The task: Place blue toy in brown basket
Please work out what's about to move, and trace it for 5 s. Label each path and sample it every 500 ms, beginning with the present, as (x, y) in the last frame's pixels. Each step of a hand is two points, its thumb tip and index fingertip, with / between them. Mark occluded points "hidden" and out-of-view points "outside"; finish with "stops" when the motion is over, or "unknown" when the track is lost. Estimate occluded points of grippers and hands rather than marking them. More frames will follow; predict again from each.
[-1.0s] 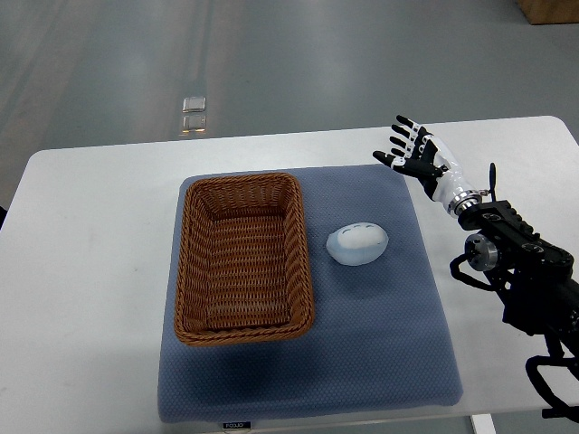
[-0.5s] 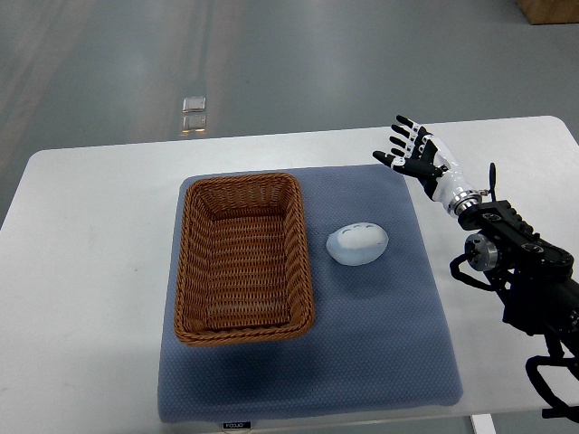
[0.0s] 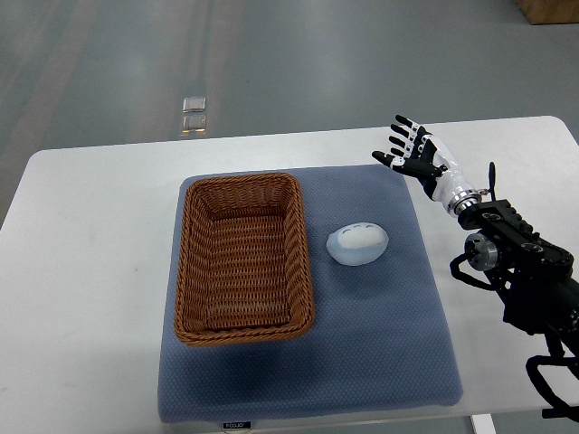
light blue plush toy: (357, 244) (357, 244) (357, 244) (357, 244) (357, 244) (357, 244) (360, 246) (352, 193) (241, 202) (246, 234) (249, 258)
white and black robot hand: (373, 155)/(396, 117) (372, 152)/(395, 114) (363, 162)/(367, 113) (354, 172)/(340, 112) (360, 208)/(327, 153) (375, 260)/(324, 220) (372, 255)/(339, 233) (356, 194)/(334, 176) (247, 205)/(220, 184) (254, 213)/(203, 163) (304, 137)/(309, 80)

